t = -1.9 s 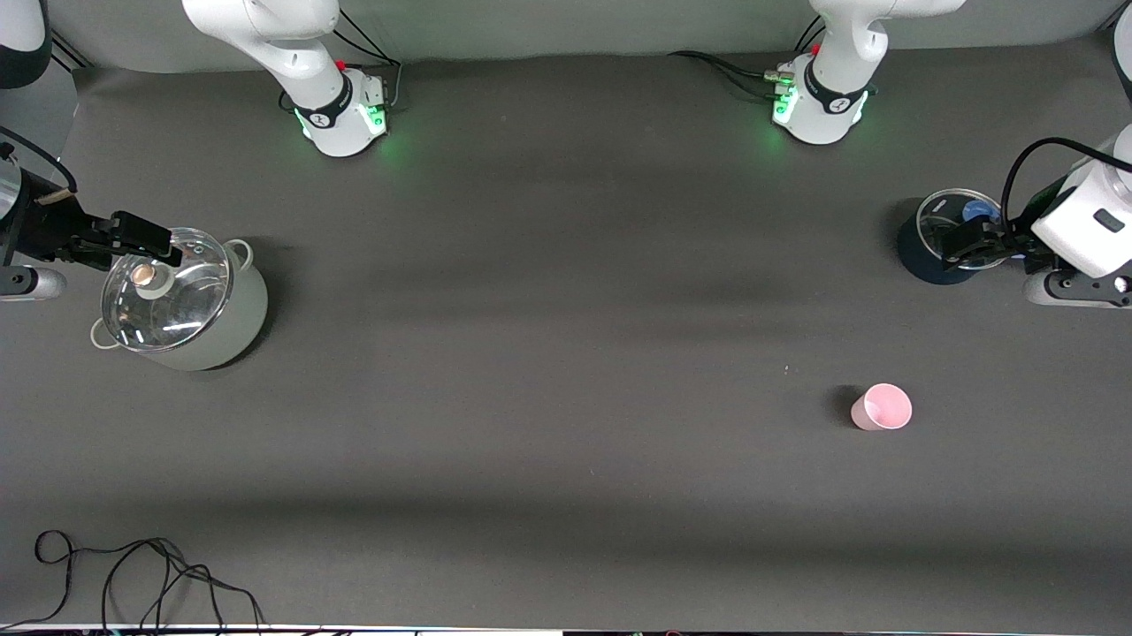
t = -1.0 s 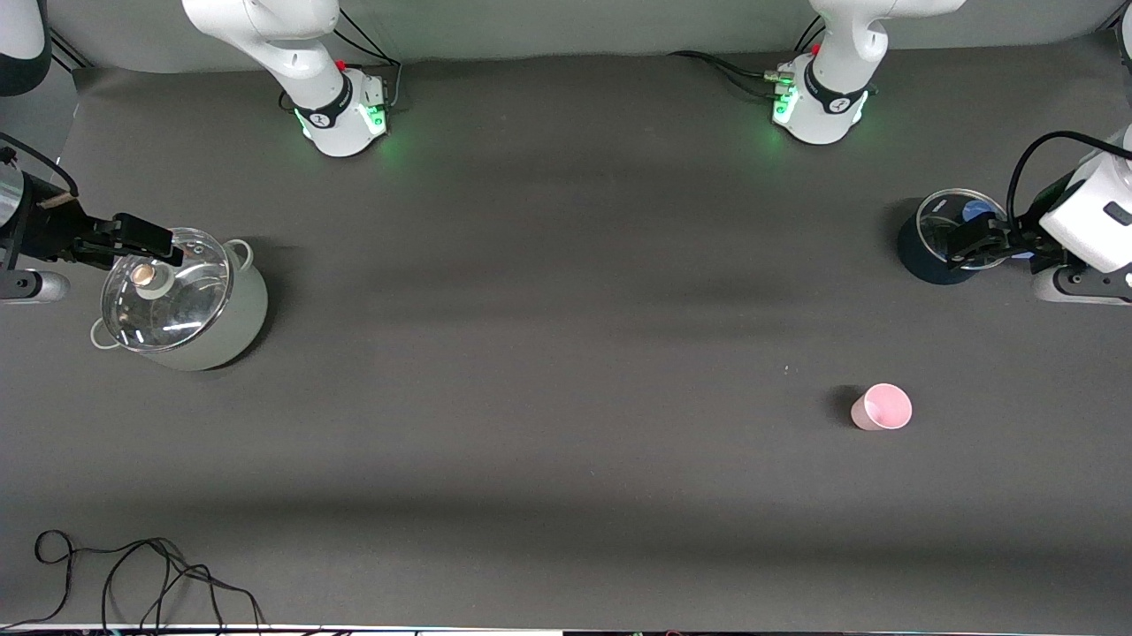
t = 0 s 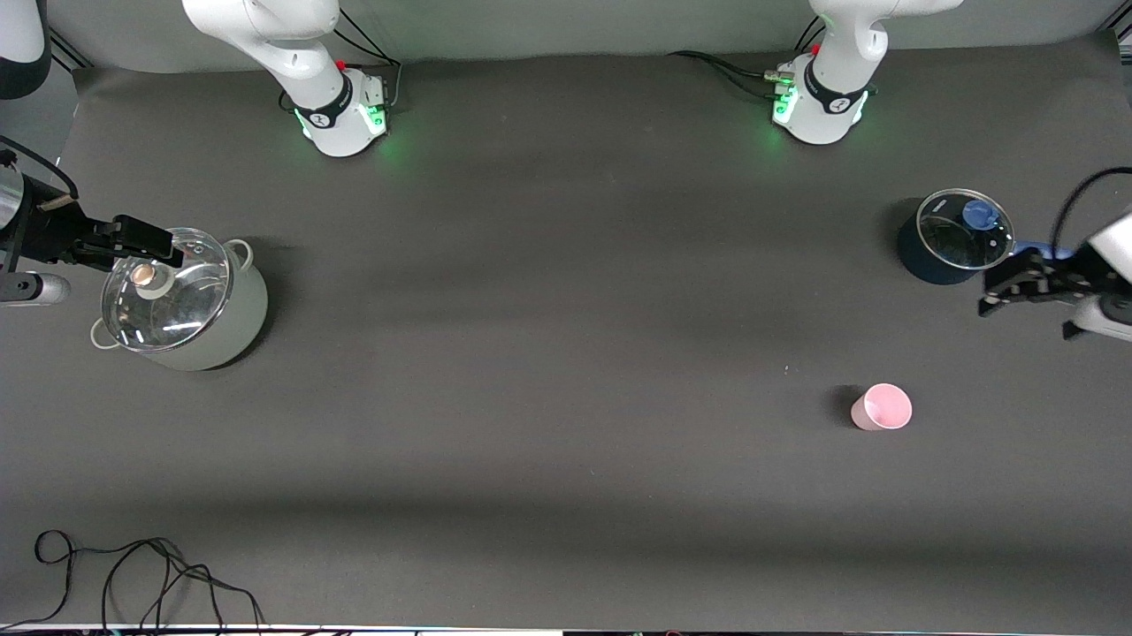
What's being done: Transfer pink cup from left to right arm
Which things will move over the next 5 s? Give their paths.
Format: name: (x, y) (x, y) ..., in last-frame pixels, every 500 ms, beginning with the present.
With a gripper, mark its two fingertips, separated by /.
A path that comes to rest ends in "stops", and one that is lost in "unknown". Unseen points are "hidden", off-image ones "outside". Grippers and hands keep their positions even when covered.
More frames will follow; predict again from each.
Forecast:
pink cup: (881, 408) (881, 408) (881, 408) (881, 408) (881, 408) (881, 408) (881, 408) (881, 408) (882, 410) (875, 415) (815, 397)
robot's left gripper: (983, 311)/(1062, 334) (1003, 344)/(1055, 392) (979, 357)/(1007, 408) (933, 356)/(953, 405) (907, 361)/(930, 406) (883, 370)/(907, 414) (861, 382)/(886, 426) (856, 389)/(882, 433) (855, 399)/(872, 429) (863, 409)/(881, 442) (805, 386)/(823, 425)

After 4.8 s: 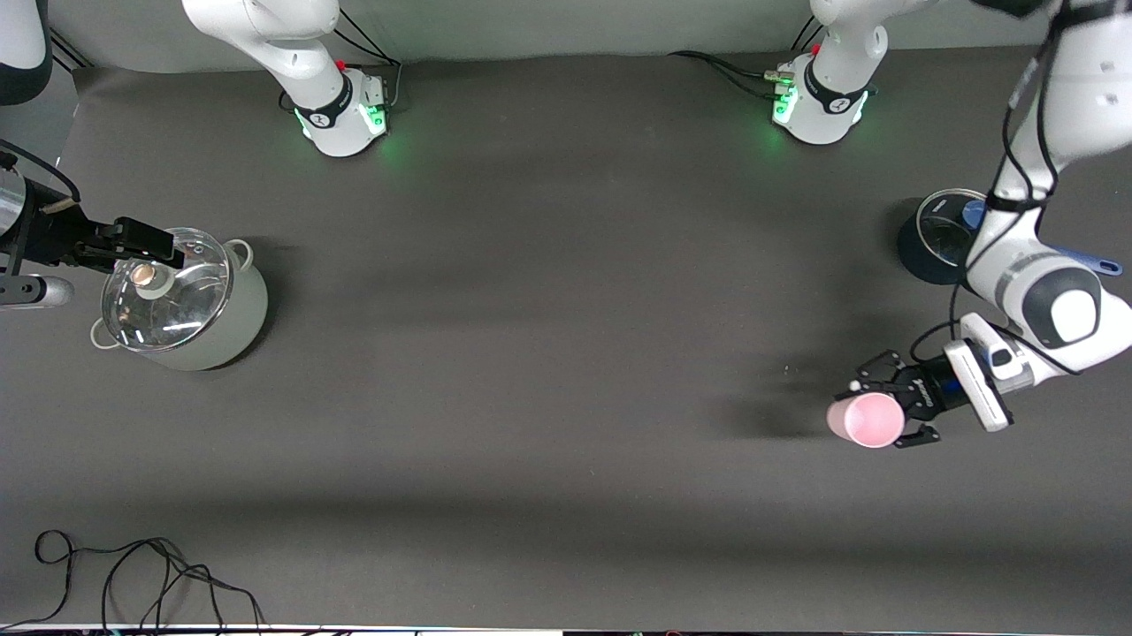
pink cup: (867, 419) (753, 372) (629, 307) (557, 254) (543, 247) stops
robot's left gripper: (839, 404)/(857, 440) (739, 360)/(758, 400) (607, 303)/(630, 341) (536, 245)/(562, 283) (531, 246)/(557, 284) stops
robot's right gripper: (117, 266)/(180, 262) (114, 265)/(177, 260) (179, 240)/(235, 254) (309, 200)/(352, 239) (410, 194)/(448, 239) (477, 196)/(520, 236) (497, 211)/(539, 249) (480, 205)/(522, 245) (479, 202)/(521, 240) (494, 211)/(536, 249) (517, 234)/(524, 240)

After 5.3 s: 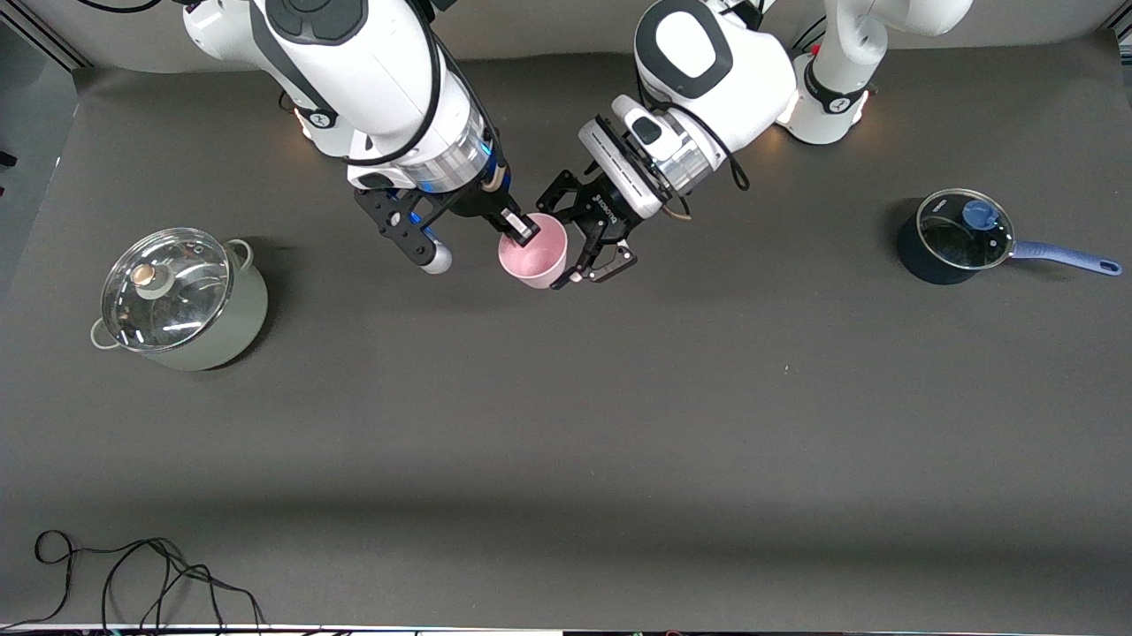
pink cup: (534, 251) (536, 253) (534, 254) (486, 295) (418, 333) (343, 364) (311, 386) (326, 387) stops
robot's left gripper: (523, 249)/(550, 286) (526, 248)/(559, 292) (534, 250)/(576, 304) (609, 313)/(652, 368) (686, 333)/(720, 391) (769, 308)/(789, 366) (846, 264)/(882, 307) (908, 252)/(971, 265) (952, 265)/(1027, 261) (943, 282)/(1016, 281) (960, 281)/(1035, 280)
robot's right gripper: (519, 236)/(522, 239) (521, 239)/(523, 241) (521, 240)/(523, 242) (479, 281)/(482, 283) (404, 330)/(407, 331) (318, 358)/(320, 358) (289, 387)/(292, 387) (310, 388)/(312, 388) (316, 384)/(319, 384) (298, 385)/(320, 385) (226, 354)/(276, 356)

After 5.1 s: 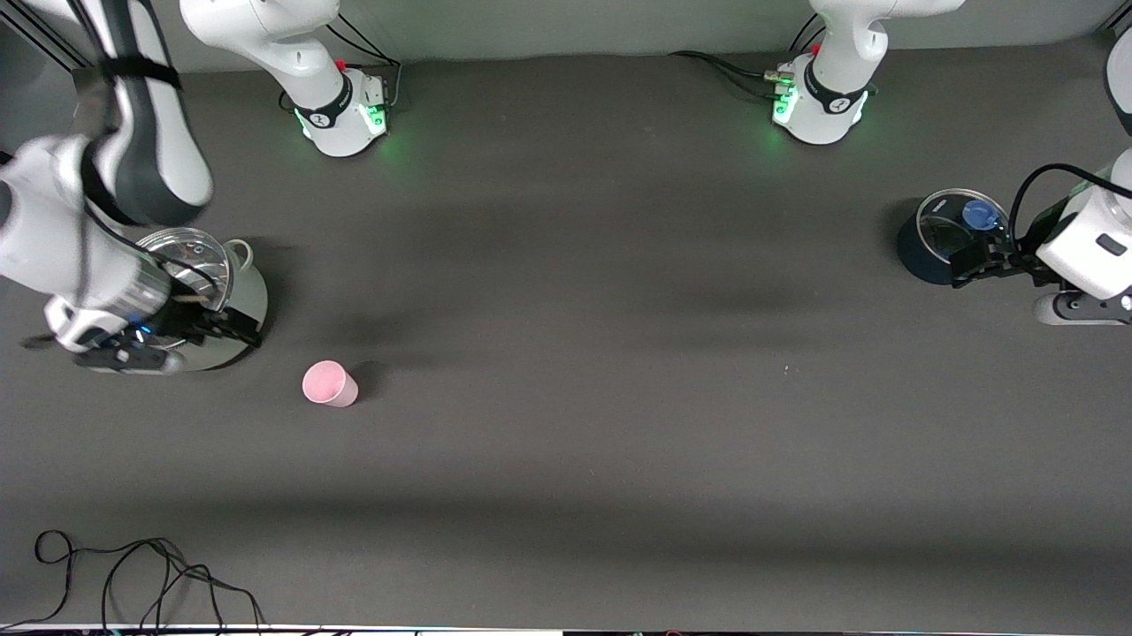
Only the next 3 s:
robot's right gripper: (206, 341)/(258, 343) (139, 280)/(195, 281) (80, 254)/(144, 256) (76, 256)/(138, 260) (64, 252)/(125, 258) (62, 253)/(125, 257) (76, 248)/(143, 247)

